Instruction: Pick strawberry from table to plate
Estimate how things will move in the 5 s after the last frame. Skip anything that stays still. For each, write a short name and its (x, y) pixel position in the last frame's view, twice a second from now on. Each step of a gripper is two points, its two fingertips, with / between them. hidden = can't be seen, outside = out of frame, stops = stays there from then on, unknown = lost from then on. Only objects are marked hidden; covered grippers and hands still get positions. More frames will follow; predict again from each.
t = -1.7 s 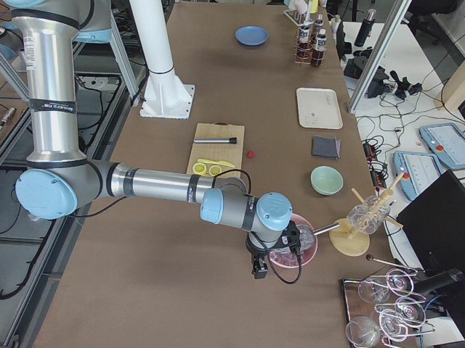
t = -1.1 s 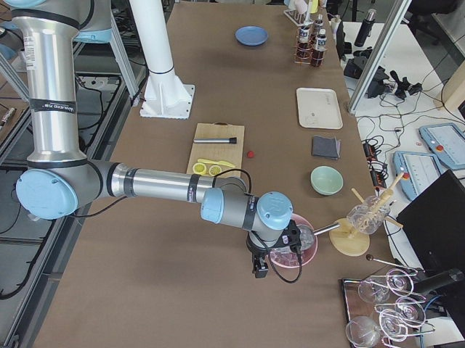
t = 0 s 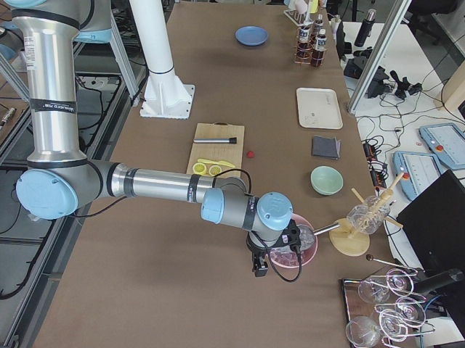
right gripper: (260, 276)/(259, 268) (260, 274)/(260, 266) (261, 272)/(260, 264) (261, 269)/(261, 261) (262, 264)/(261, 257) (263, 260)/(262, 253) (261, 260)/(260, 252) (260, 260)/(259, 253) (261, 257)/(260, 250) (265, 252)/(264, 245) (268, 238)/(267, 232)
left gripper: outside outside outside outside outside (260, 15)/(260, 13) (257, 24)/(257, 22) (256, 28)/(256, 26) stops

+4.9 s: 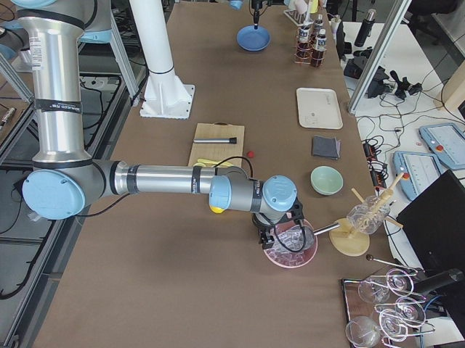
blue plate: (253, 38) (256, 47) (260, 55) (259, 66) (253, 78) (247, 91) (245, 98) stops
red strawberry: (250, 154) (250, 154) (250, 154) (250, 154) (250, 154) (250, 154) (250, 154) (250, 154) (250, 139) (251, 123) (251, 106)
right gripper: (267, 248)/(266, 241) (269, 214)/(268, 208) (270, 181)/(270, 174) (268, 161)/(269, 155) (262, 160)/(263, 154) (256, 159)/(258, 153) (253, 159)/(255, 153) (253, 159)/(254, 154) (252, 144)/(254, 140) (252, 126)/(253, 122) (251, 109)/(253, 105)
left gripper: (256, 29)/(256, 27) (257, 38)/(257, 35) (258, 46)/(258, 44) (256, 57)/(256, 54) (250, 68)/(250, 66) (244, 80)/(244, 78) (242, 86)/(242, 83) (242, 87)/(242, 84) (249, 74)/(249, 72) (257, 60)/(257, 57) (264, 45)/(264, 42)

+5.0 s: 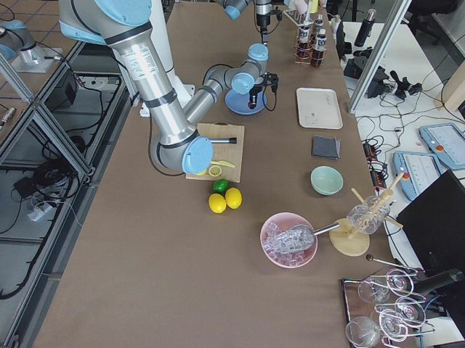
right gripper: (251, 109)/(253, 105) (249, 105)/(250, 102) (246, 102)/(246, 99) (246, 102)/(246, 99) (248, 102)/(248, 99) (255, 100)/(256, 96) (268, 130)/(269, 125) (286, 185)/(287, 179) (286, 222)/(287, 215) (283, 256)/(283, 249) (281, 280)/(280, 273)
left gripper: (264, 45)/(264, 42) (266, 38)/(266, 36) (267, 32)/(267, 29) (267, 32)/(267, 29) (267, 32)/(267, 29) (268, 30)/(268, 27) outside outside outside outside outside

